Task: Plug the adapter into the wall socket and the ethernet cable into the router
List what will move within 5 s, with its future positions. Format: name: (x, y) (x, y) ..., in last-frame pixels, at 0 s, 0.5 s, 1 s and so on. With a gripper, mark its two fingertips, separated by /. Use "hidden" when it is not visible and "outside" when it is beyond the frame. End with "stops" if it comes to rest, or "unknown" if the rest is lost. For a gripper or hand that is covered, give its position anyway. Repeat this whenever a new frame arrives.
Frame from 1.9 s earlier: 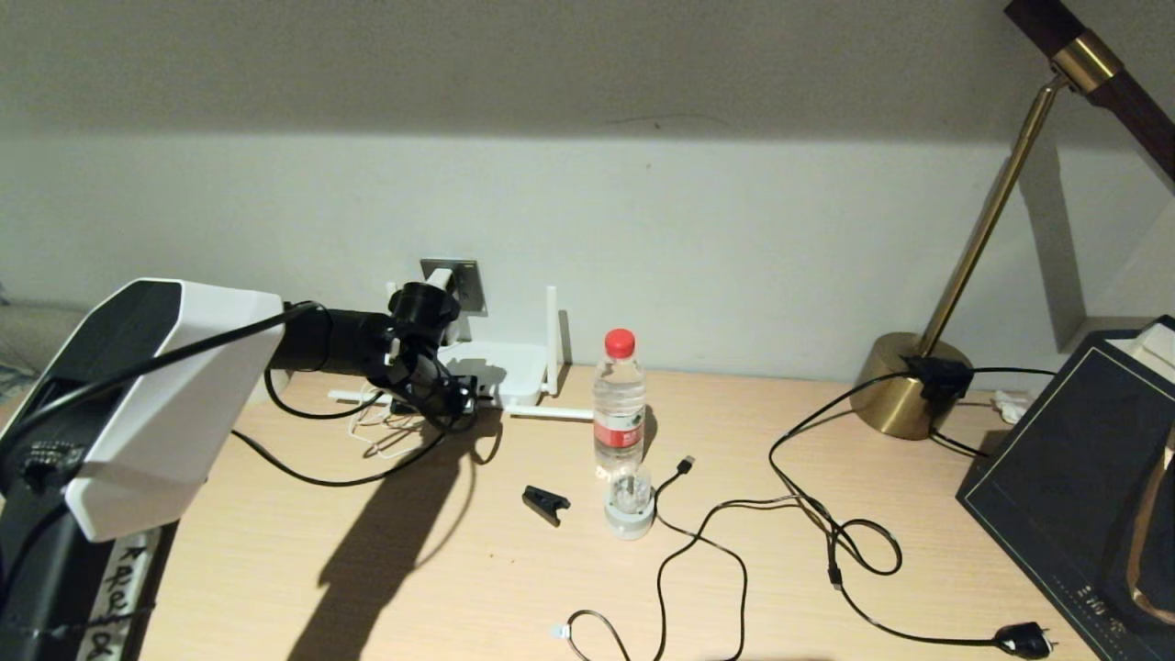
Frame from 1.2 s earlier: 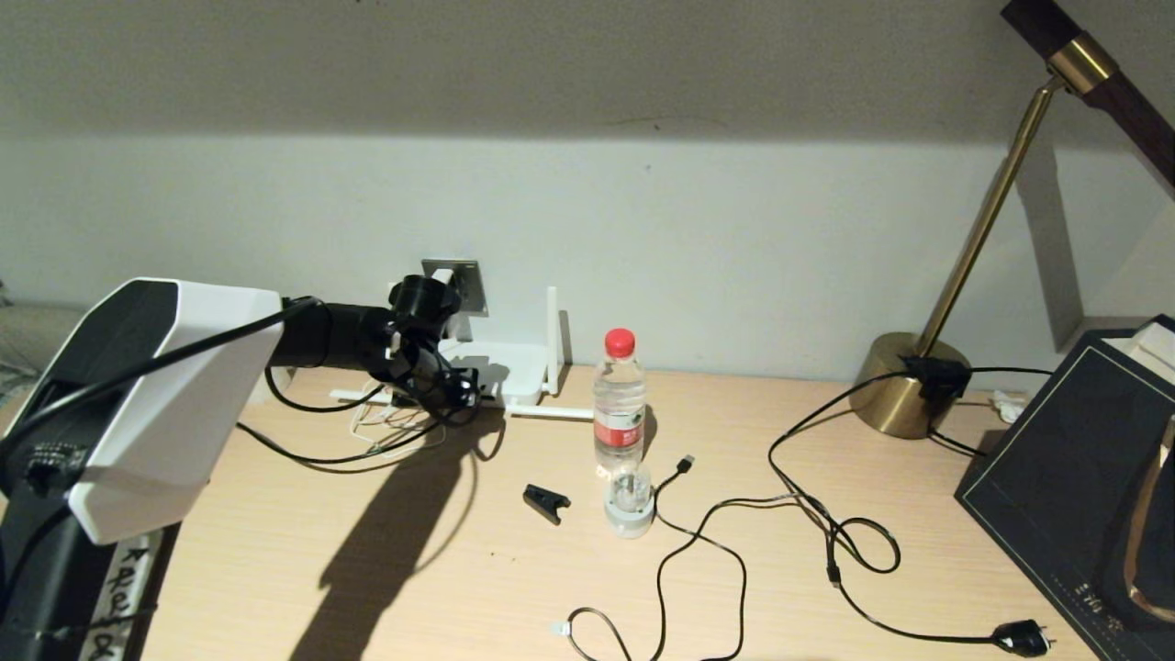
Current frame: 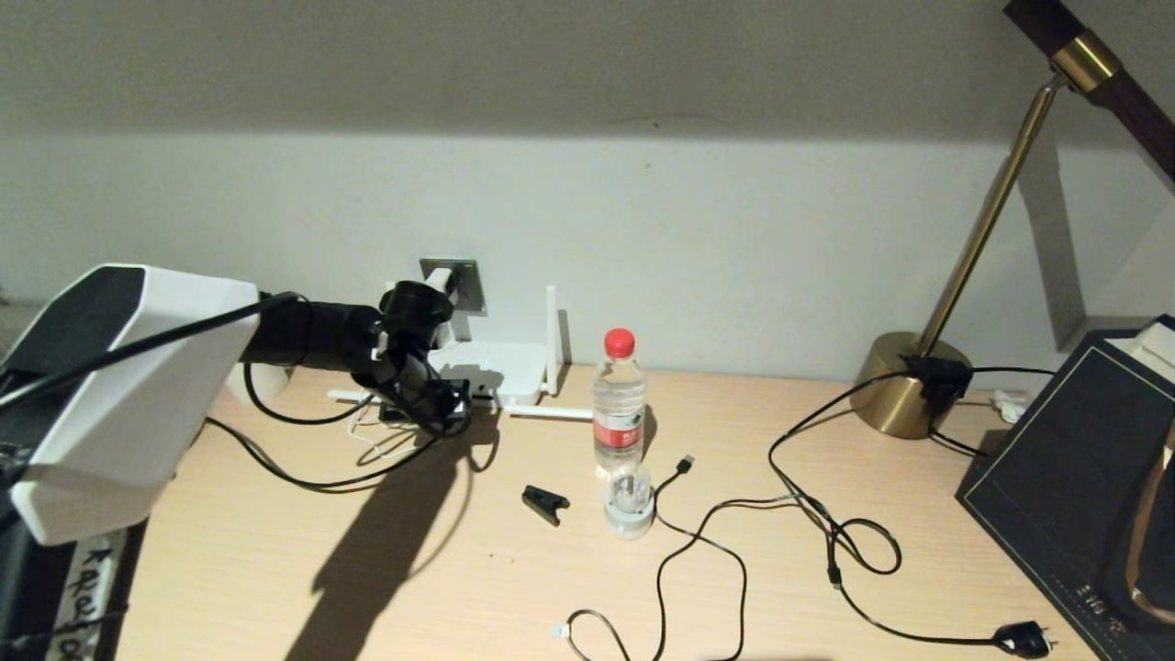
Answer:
black ethernet cable: (277, 459) (263, 452) (278, 432) (294, 410) (313, 387) (350, 355) (360, 372) (370, 387) (386, 376) (401, 366) (402, 355)
robot's left gripper: (455, 414)/(458, 414) (433, 410)/(437, 410) (444, 422)/(448, 425) (389, 349)/(394, 355) (458, 253)/(464, 260) (505, 262)/(509, 271) (557, 348)/(560, 357) (604, 323)/(607, 331) (663, 279)/(665, 285) (677, 311)/(679, 317) (655, 268)/(656, 274)
robot's right gripper: outside outside outside outside outside (1142, 357)/(1139, 360) (921, 329)/(921, 334) (852, 331)/(852, 335) (849, 307)/(849, 310) (804, 297)/(806, 314) (722, 221)/(733, 324)

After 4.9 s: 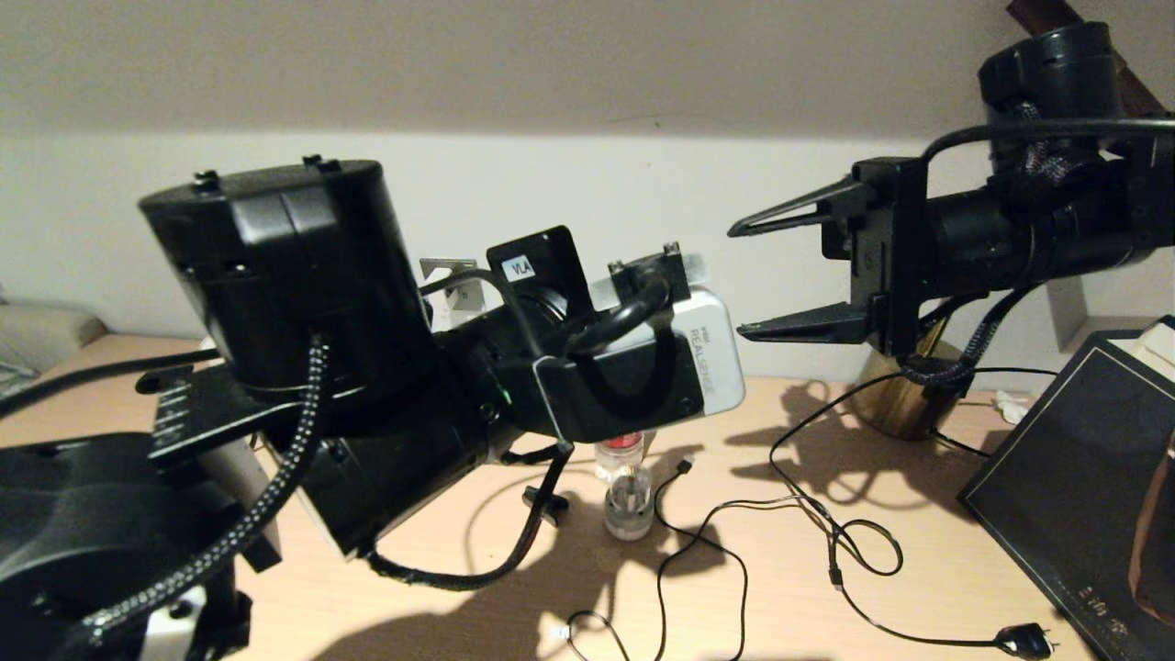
robot's left gripper: (656, 274)/(657, 280) (655, 249)/(657, 256) (654, 258)/(655, 264) (654, 257)/(656, 264) (649, 263)/(651, 269) (628, 262)/(630, 268) (635, 254)/(637, 260) (646, 256)/(647, 262) stops
robot's right gripper: (731, 235)/(741, 330) (681, 184)/(698, 322) (671, 174)/(692, 329) (644, 181)/(671, 338) (640, 182)/(668, 343) (639, 183)/(669, 345) (645, 217)/(662, 312) (652, 266)/(653, 271) (652, 267)/(653, 272) (649, 271)/(649, 276) (641, 242)/(656, 313)

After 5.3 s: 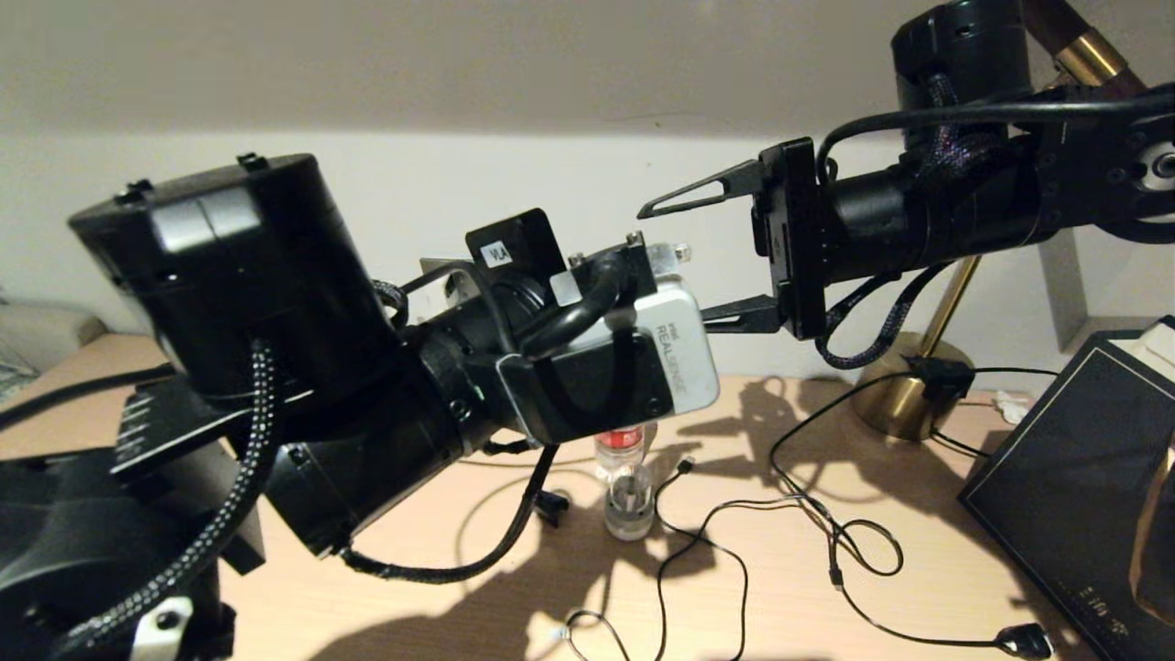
black ethernet cable: (398, 353) (395, 356) (395, 354) (395, 354) (397, 354) (397, 355) (401, 357) (409, 361) (421, 367) (428, 369) (430, 369)
robot's left gripper: (648, 252)/(650, 259) (641, 257)/(643, 264) (643, 252)/(645, 259) (645, 253)/(647, 260) (650, 256)/(652, 263) (648, 256)/(649, 263) (652, 259)/(654, 265) (652, 254)/(658, 273) (620, 219)/(651, 323) (581, 245)/(621, 382) (597, 210)/(649, 361)
robot's right gripper: (640, 217)/(660, 324) (643, 194)/(668, 332) (652, 253)/(657, 281) (654, 268)/(654, 271) (648, 231)/(663, 309) (647, 210)/(668, 321) (656, 259)/(659, 274) (654, 262)/(657, 277) (657, 262)/(660, 277) (661, 271)/(664, 285) (664, 272)/(667, 287)

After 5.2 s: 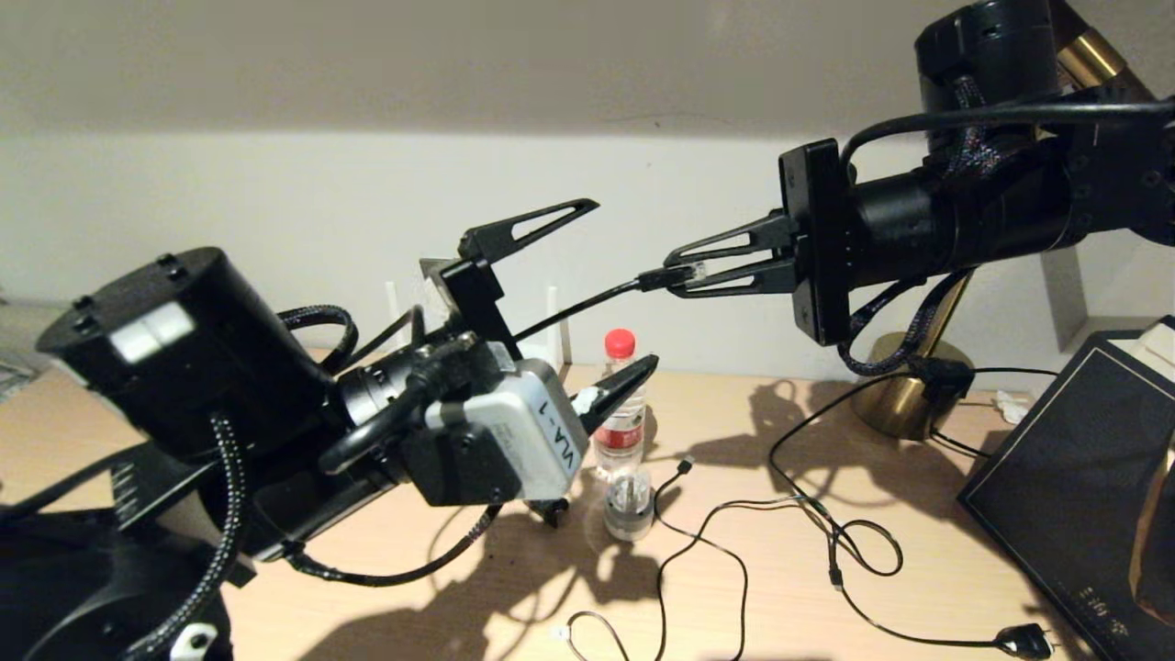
robot's left gripper: (599, 207)/(654, 360) (604, 182)/(665, 342) (632, 161)/(692, 320) (645, 184)/(698, 340) (634, 188)/(687, 337) (648, 232)/(676, 306) (667, 273)/(669, 279) (667, 276)/(669, 281) (664, 270)/(671, 289) (651, 227)/(689, 325) (644, 204)/(695, 331)
robot's right gripper: (667, 269)/(670, 283) (672, 257)/(674, 272) (678, 250)/(680, 265) (684, 248)/(686, 263) (683, 253)/(686, 267) (681, 255)/(684, 270) stops

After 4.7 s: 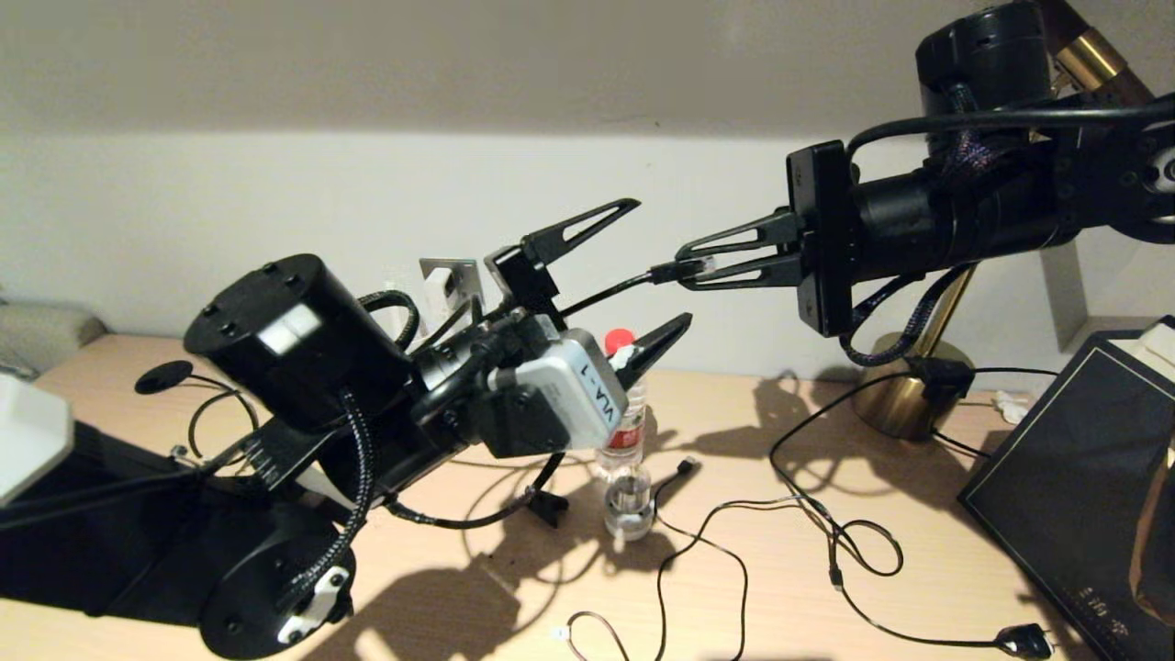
black ethernet cable: (443, 362) (443, 362) (441, 363) (441, 364) (442, 365) (443, 366) (444, 367) (443, 367) (443, 367) (428, 370) (376, 386)
robot's left gripper: (647, 212)/(692, 324) (643, 204)/(696, 336) (664, 260)/(682, 306) (672, 283)/(674, 286) (667, 267)/(681, 303) (654, 230)/(693, 332) (652, 223)/(696, 338) (674, 286)/(676, 290) (674, 286)/(676, 291) (672, 291)/(674, 296) (566, 280)/(570, 284)
robot's right gripper: (678, 262)/(680, 277) (679, 262)/(681, 277) (677, 264)/(680, 278) (676, 268)/(678, 282) (677, 268)/(679, 282) (680, 271)/(682, 286) (680, 271)/(683, 285) (680, 271)/(682, 285) (680, 273)/(682, 287) (675, 236)/(691, 327) (741, 235)/(757, 305)

